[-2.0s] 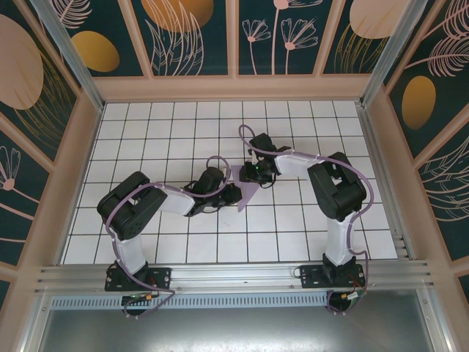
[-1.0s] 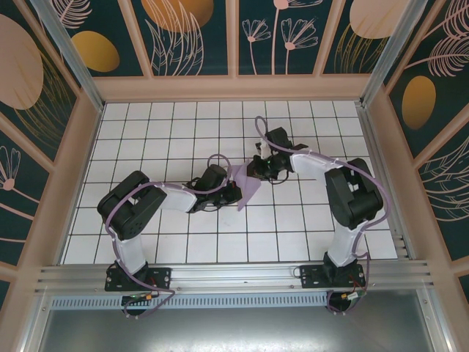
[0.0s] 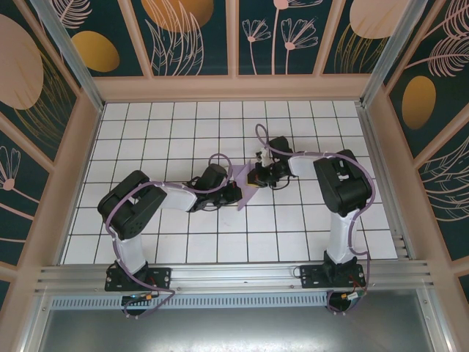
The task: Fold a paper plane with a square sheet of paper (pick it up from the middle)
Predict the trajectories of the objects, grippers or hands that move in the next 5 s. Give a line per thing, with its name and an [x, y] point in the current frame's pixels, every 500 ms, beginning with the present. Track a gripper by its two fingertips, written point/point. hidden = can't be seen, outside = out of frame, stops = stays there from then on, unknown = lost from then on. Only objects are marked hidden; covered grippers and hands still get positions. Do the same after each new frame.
robot's left gripper: [240, 196]/[241, 196] [241, 196]/[241, 196] [241, 197]/[241, 196] [241, 196]/[241, 196] [239, 195]/[240, 195] [238, 194]/[239, 194] [236, 182]/[239, 181] [242, 192]/[244, 191] [239, 199]/[242, 198] [237, 203]/[238, 203] [235, 204]/[236, 204]
robot's right gripper: [247, 183]/[248, 183] [248, 181]/[249, 181] [242, 180]/[243, 180] [253, 159]/[253, 159] [254, 157]/[255, 158] [245, 179]/[246, 179] stops

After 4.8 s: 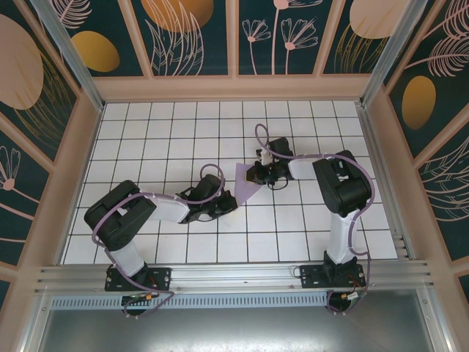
robot's left gripper: [236, 206]/[237, 206] [243, 191]/[243, 190] [242, 199]/[242, 199] [237, 208]/[237, 208] [235, 201]/[236, 201] [237, 202]/[237, 201] [237, 202]/[237, 202] [237, 202]/[237, 202] [237, 203]/[237, 202] [238, 203]/[239, 203] [228, 183]/[244, 178]
robot's right gripper: [246, 180]/[247, 180] [246, 180]/[247, 180] [246, 180]/[246, 180] [246, 180]/[247, 180] [246, 180]/[247, 180] [246, 180]/[246, 180] [244, 177]/[244, 177] [240, 190]/[240, 190] [242, 188]/[242, 188] [263, 159]/[264, 159] [259, 170]/[267, 174]

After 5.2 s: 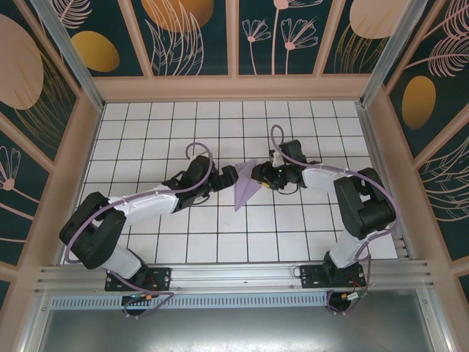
purple folded paper: [246, 181] [246, 181] [245, 181] [243, 169] [238, 156] [235, 153] [227, 153] [205, 155] [198, 161] [205, 170] [204, 170]
robot's left gripper: [214, 182]/[234, 174] [207, 185]/[228, 176] [205, 185]/[225, 176] [212, 187]/[228, 176] [226, 180]/[237, 168] [230, 172]/[235, 166] [228, 170]/[229, 170] [194, 164]/[195, 164] [195, 181]/[202, 182] [189, 173]/[212, 166] [164, 190]/[185, 176]
robot's right gripper: [251, 177]/[259, 181] [243, 182]/[249, 185] [240, 183]/[243, 186] [241, 174]/[241, 175] [236, 157]/[237, 157] [235, 157]/[235, 157] [236, 158]/[239, 163] [254, 155]/[263, 160] [260, 157]/[270, 163] [241, 170]/[249, 172] [200, 181]/[204, 182]

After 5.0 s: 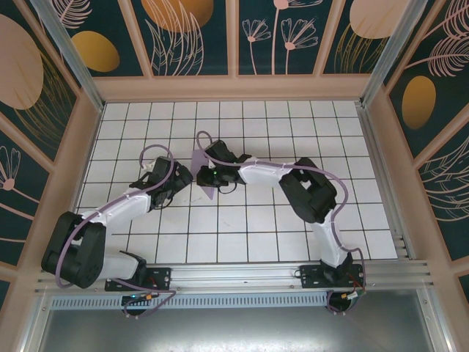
purple folded paper: [204, 170] [220, 175] [226, 174] [229, 175] stops
robot's left gripper: [165, 190]/[185, 176] [171, 188]/[191, 173] [185, 184]/[202, 171] [196, 186]/[210, 173] [211, 189]/[220, 180] [214, 187]/[221, 180] [216, 187]/[223, 180] [221, 182]/[225, 177] [225, 179]/[225, 179] stops
robot's right gripper: [200, 182]/[204, 182] [221, 189]/[225, 188] [227, 179]/[233, 178] [233, 177]/[239, 179] [236, 180]/[241, 182] [237, 181]/[242, 182] [238, 181]/[242, 182] [238, 181]/[242, 182] [235, 175]/[245, 177] [232, 184]/[245, 179] [231, 189]/[243, 182]

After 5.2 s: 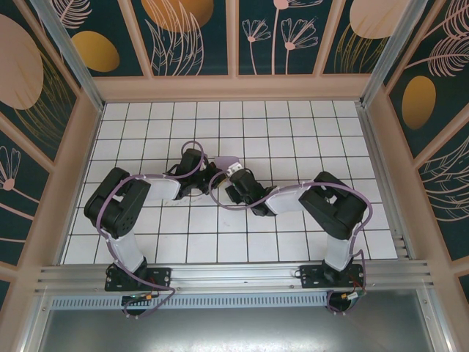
purple folded paper: [231, 175] [230, 176] [229, 177] [227, 179] [222, 183] stops
robot's left gripper: [225, 178]/[226, 178] [225, 178]/[226, 177] [210, 169]/[215, 163] [206, 182]/[211, 176] [216, 181]/[219, 177] [216, 183]/[219, 180] [216, 185]/[219, 182] stops
robot's right gripper: [231, 187]/[242, 180] [232, 184]/[235, 181] [233, 185]/[234, 185] [232, 185]/[233, 185] [227, 189]/[228, 189] [227, 190]/[228, 190] [225, 189]/[226, 190] [225, 190]/[225, 191] [225, 190]/[225, 191] [222, 189]/[225, 190] [226, 190]/[231, 189]

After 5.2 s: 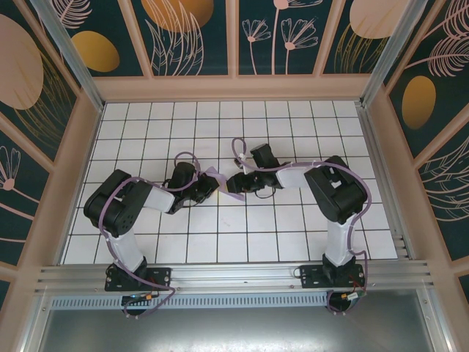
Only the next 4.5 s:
robot's right gripper: [226, 189]/[232, 189] [229, 179]/[236, 178] [227, 191]/[233, 189] [228, 191]/[230, 190] [225, 188]/[226, 188] [221, 191]/[221, 191] [221, 193]/[221, 193] [221, 194]/[221, 194] [221, 194]/[222, 194] [224, 191]/[229, 192]

